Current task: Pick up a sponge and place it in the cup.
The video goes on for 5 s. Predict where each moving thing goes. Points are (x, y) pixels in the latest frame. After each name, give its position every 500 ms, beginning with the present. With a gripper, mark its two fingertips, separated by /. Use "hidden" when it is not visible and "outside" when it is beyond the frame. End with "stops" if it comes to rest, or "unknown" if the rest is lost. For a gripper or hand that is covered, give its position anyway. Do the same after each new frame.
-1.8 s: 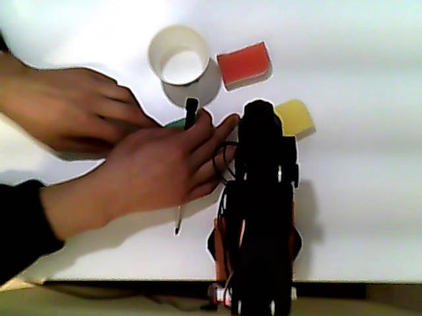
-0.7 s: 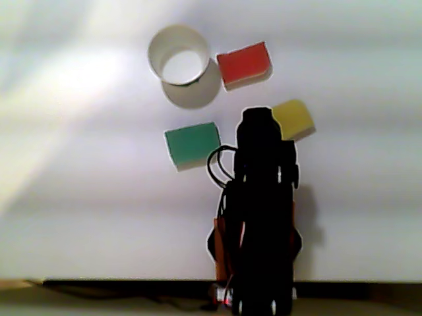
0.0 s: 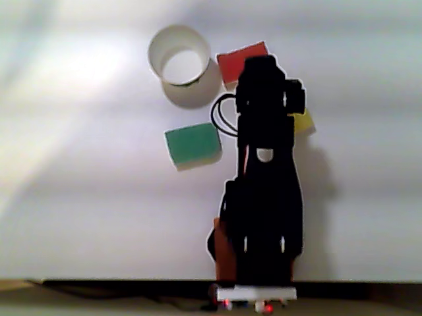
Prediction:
red and white sponge: (245, 66) (245, 66) (245, 66) (245, 66) (241, 49) (236, 27) (232, 6) (231, 2) hidden hidden hidden
black robot gripper: (260, 80)/(260, 90) (258, 50)/(258, 72) (253, 41)/(254, 77) (243, 46)/(246, 82) (240, 35)/(243, 65) (237, 19)/(240, 43) (234, 3)/(237, 22) (234, 0)/(237, 18) (245, 1)/(247, 19) (229, 17)/(232, 36) (206, 36)/(211, 56)

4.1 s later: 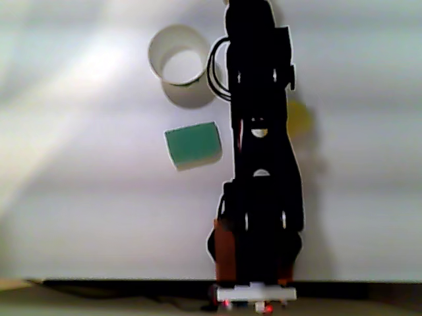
red and white sponge: hidden hidden hidden (181, 70) (176, 62) (178, 58) stops
black robot gripper: (248, 1)/(249, 20) (225, 21)/(228, 40) (201, 40)/(207, 60) (178, 59)/(185, 80) (171, 51)/(180, 72) (178, 41)/(187, 72) (206, 70)/(212, 92) (235, 98)/(237, 112) (257, 121)/(257, 128) stops

